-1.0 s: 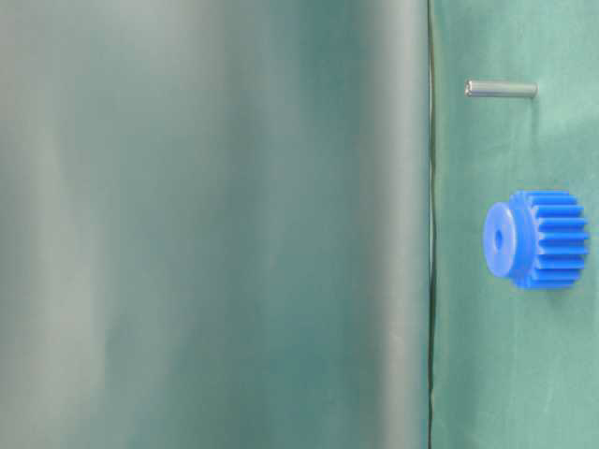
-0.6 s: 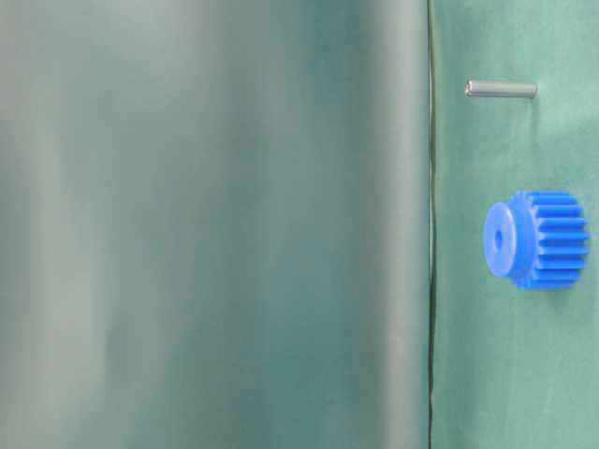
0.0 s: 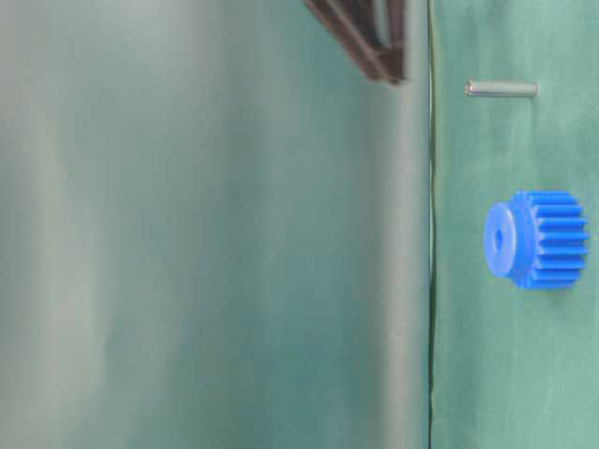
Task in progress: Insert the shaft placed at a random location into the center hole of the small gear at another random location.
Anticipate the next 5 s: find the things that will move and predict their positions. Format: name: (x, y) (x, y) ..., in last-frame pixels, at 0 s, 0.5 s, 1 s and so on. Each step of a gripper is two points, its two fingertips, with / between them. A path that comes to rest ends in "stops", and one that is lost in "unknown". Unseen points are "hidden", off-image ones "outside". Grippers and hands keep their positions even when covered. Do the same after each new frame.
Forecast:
silver metal shaft: (502, 89) (502, 89) (479, 89) (441, 89) (416, 90) (415, 189) (420, 234) (428, 240) (437, 245) (428, 243) (459, 241)
black and white gripper: (397, 83)/(373, 79) (451, 99)/(432, 94) (449, 105)/(434, 101) (407, 105)/(398, 102) (379, 108)/(375, 105) (376, 210)/(371, 207) (379, 256)/(375, 253) (388, 261)/(383, 258) (397, 265)/(391, 262) (387, 265)/(382, 262) (420, 264)/(414, 261)

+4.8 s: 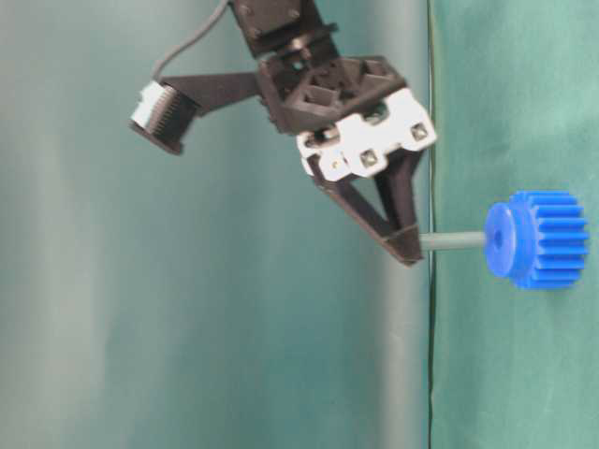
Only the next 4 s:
silver metal shaft: (453, 240) (470, 242) (517, 240) (518, 239) hidden hidden (518, 239) stops
black and white gripper: (412, 263)/(406, 260) (436, 266)/(429, 262) (484, 260)/(477, 256) (487, 260)/(479, 256) (501, 267)/(464, 250) (420, 243)/(392, 229) (363, 192)/(342, 182) (347, 97)/(331, 89) (334, 20)/(323, 14)

